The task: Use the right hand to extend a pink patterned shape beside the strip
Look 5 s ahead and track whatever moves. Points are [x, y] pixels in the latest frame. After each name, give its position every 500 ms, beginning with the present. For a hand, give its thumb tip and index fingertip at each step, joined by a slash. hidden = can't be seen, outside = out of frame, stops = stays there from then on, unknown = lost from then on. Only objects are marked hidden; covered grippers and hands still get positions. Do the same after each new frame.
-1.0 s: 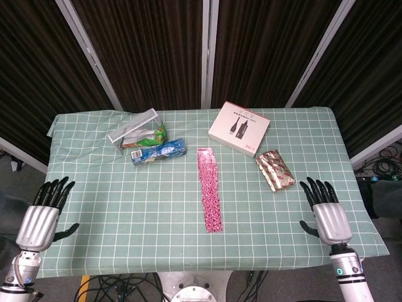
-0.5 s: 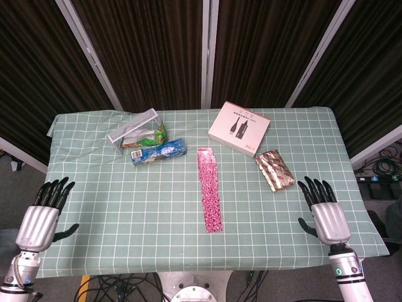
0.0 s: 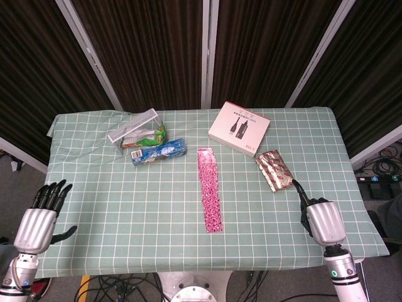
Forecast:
pink patterned playing card: [214, 220] [214, 220] [214, 220] [214, 220] [217, 219] [226, 215] [243, 211] [257, 207] stops
left robot hand: [76, 227]/[72, 185] [75, 228]/[70, 186] [70, 228]/[65, 186] [66, 228]/[60, 186] [64, 227]/[57, 185] [64, 228]/[57, 186] [65, 228]/[59, 187] [65, 229]/[59, 187] [64, 228]/[58, 186] [62, 228]/[54, 185] [60, 229]/[52, 186]
right robot hand: [303, 219]/[293, 181] [292, 229]/[276, 195] [262, 235]/[245, 211] [240, 238]/[223, 218] [232, 236]/[217, 220] [242, 234]/[228, 216] [259, 232]/[245, 212] [272, 228]/[260, 209] [251, 232]/[237, 213] [232, 234]/[218, 217] [231, 234]/[218, 217]

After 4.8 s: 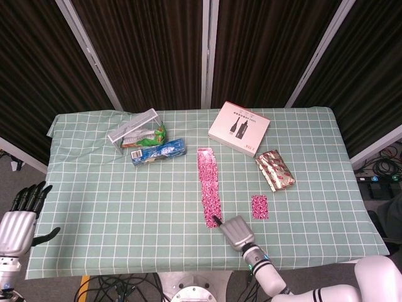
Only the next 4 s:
pink patterned playing card: [213, 215] [225, 218] [238, 221] [246, 223] [257, 224] [263, 225] [264, 225] [269, 224] [284, 229]
left robot hand: [60, 228]/[51, 186] [61, 229]/[54, 187] [63, 230]/[57, 187] [64, 230]/[58, 187] stops
right robot hand: [227, 233]/[214, 216] [238, 236]/[224, 219] [251, 241]/[238, 222] [259, 243]/[246, 224] [269, 244]/[257, 224] [284, 248]/[272, 228] [280, 244]/[266, 223] [281, 242]/[269, 222] [294, 247]/[284, 225]

